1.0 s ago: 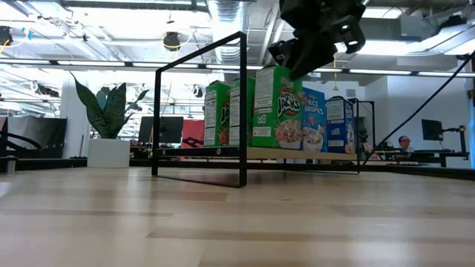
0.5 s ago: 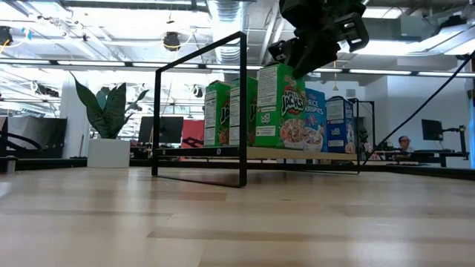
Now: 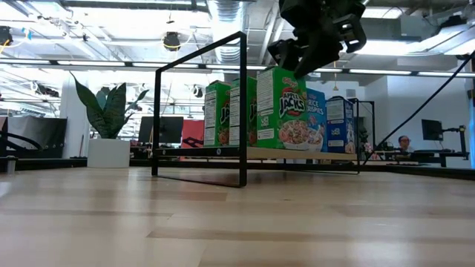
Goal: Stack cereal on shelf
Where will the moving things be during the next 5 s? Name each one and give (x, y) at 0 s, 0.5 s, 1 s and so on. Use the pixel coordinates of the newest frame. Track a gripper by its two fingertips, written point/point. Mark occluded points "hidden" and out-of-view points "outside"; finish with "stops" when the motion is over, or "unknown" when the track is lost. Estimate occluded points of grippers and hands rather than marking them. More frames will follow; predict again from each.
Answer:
robot's left gripper: outside outside outside outside outside outside outside outside outside (107, 33)/(94, 8) (110, 70)/(97, 47)
robot's right gripper: (296, 74)/(278, 78) (298, 80)/(278, 83) (296, 54)/(275, 59) outside/(301, 11) outside outside outside outside outside (382, 24)/(365, 48) (378, 37)/(363, 60)

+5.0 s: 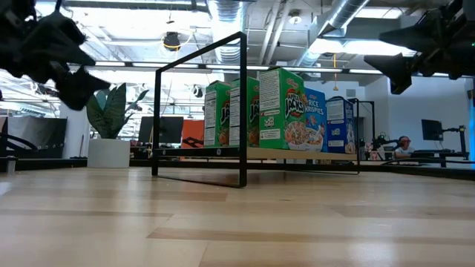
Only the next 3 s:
robot's right gripper: (378, 37)/(363, 60) (377, 60)/(364, 80) stops

